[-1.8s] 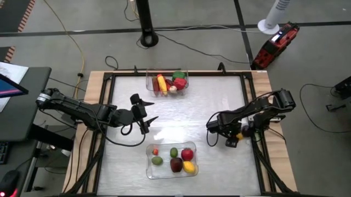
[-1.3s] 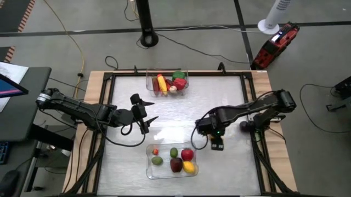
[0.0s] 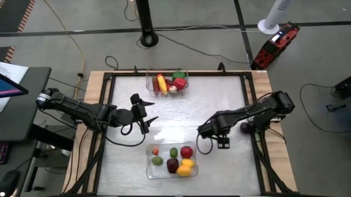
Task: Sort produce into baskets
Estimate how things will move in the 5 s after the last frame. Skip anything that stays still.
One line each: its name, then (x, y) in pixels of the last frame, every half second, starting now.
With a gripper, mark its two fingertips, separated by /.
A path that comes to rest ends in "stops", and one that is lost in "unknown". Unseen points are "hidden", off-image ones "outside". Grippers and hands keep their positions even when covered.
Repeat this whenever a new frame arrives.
dark purple onion: (245, 128) (246, 129) hidden hidden hidden (235, 122) hidden (176, 81) (169, 84) (167, 86) (167, 86)
robot's left gripper: (155, 104)/(158, 116) (155, 104)/(158, 116) (155, 104)/(158, 116) (155, 104)/(158, 116) (154, 104)/(158, 116) (155, 104)/(158, 116) (155, 104)/(158, 116) (149, 100)/(153, 113) (143, 101)/(146, 113) (139, 103)/(142, 114) (134, 101)/(138, 111)
robot's right gripper: (224, 138)/(223, 125) (239, 131)/(242, 118) (244, 132)/(248, 119) (246, 134)/(247, 121) (247, 133)/(247, 122) (231, 124)/(233, 114) (190, 98)/(192, 88) (175, 83)/(178, 73) (176, 83)/(180, 71) (192, 86)/(196, 75) (207, 86)/(214, 75)

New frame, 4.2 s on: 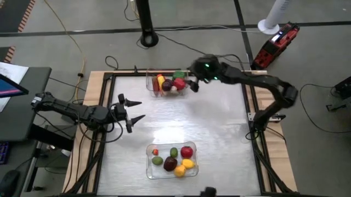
robot's left gripper: (142, 103)/(145, 115) (137, 102)/(141, 113) (132, 100)/(136, 110) (132, 101)/(137, 110) (135, 108)/(137, 119) (137, 118)/(135, 129) (137, 114)/(137, 126) stops
robot's right gripper: (182, 81)/(186, 69) (197, 88)/(203, 76) (210, 93)/(217, 82) (221, 94)/(228, 83) (223, 99)/(227, 89) (222, 104)/(224, 95) (220, 108)/(223, 99) stops

